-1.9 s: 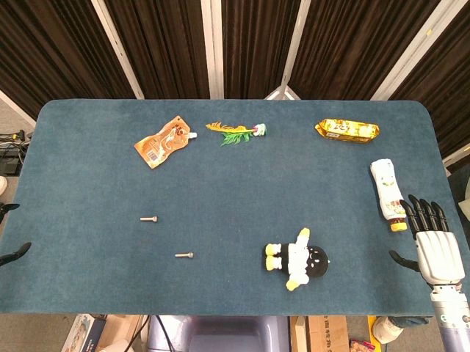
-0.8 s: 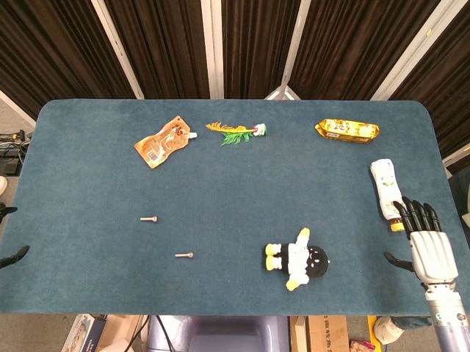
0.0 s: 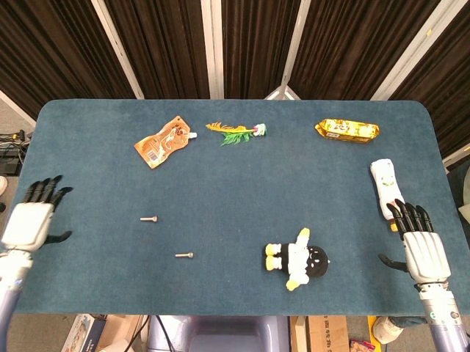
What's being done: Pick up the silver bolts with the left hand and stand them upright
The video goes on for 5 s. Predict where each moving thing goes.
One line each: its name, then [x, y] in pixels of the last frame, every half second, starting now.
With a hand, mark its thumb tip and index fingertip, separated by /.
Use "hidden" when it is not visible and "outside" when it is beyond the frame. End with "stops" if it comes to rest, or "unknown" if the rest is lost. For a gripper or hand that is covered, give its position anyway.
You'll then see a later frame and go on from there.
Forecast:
silver bolt: [149, 219] [149, 219] [149, 219] [149, 219] [149, 219] [149, 219] [149, 219] [148, 220] [148, 216] [142, 210] hidden
left hand: [70, 232]/[72, 188] [113, 227]/[118, 197] [131, 222]/[135, 202] [143, 224]/[146, 209] [146, 225]/[148, 213] [145, 223]/[146, 214] [144, 221]/[145, 215] [143, 221]/[144, 216] [141, 216]/[142, 212] [137, 210]/[139, 206] [135, 204]/[137, 199]

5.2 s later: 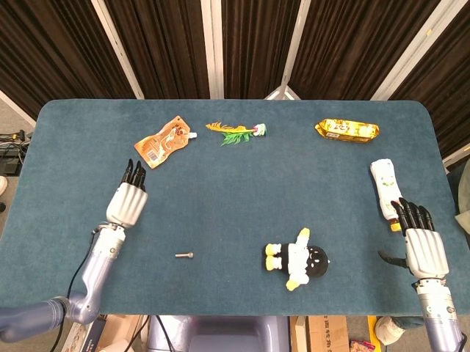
left hand: [134, 201]/[136, 197] [137, 199]/[140, 195] [140, 198]/[142, 193] [141, 198]/[143, 193] [141, 201]/[147, 194] [149, 216]/[158, 202] [161, 238]/[170, 214] [172, 246]/[178, 228] [173, 252]/[178, 236] [177, 259]/[180, 245] [176, 258]/[179, 248]

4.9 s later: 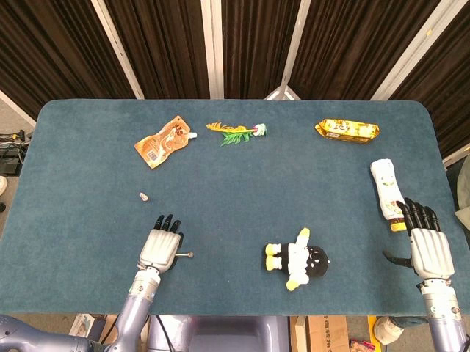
silver bolt: [184, 255] [184, 256] [184, 257] [184, 257] [184, 256] [184, 256] [185, 256] [184, 249] hidden hidden [162, 224]
left hand: [176, 258]/[179, 247] [177, 259]/[180, 249] [178, 259]/[181, 250] [178, 258]/[181, 251] [178, 258]/[181, 250] [178, 257]/[181, 250] [178, 257]/[181, 250] [178, 249]/[181, 243] [164, 235]/[168, 231] [160, 229]/[163, 224] [158, 223]/[162, 221]

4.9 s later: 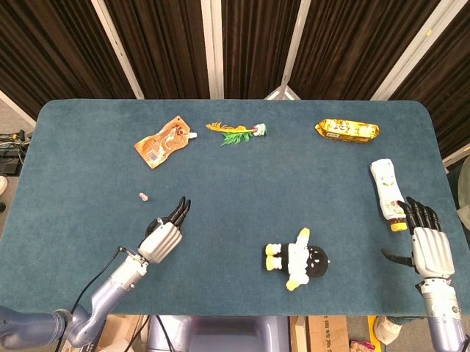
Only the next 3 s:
left hand: [158, 222]/[162, 220] [158, 224]/[163, 223] [158, 224]/[163, 223] [158, 224]/[164, 223] [158, 224]/[167, 227] [166, 236]/[184, 227] [96, 235]/[100, 210]

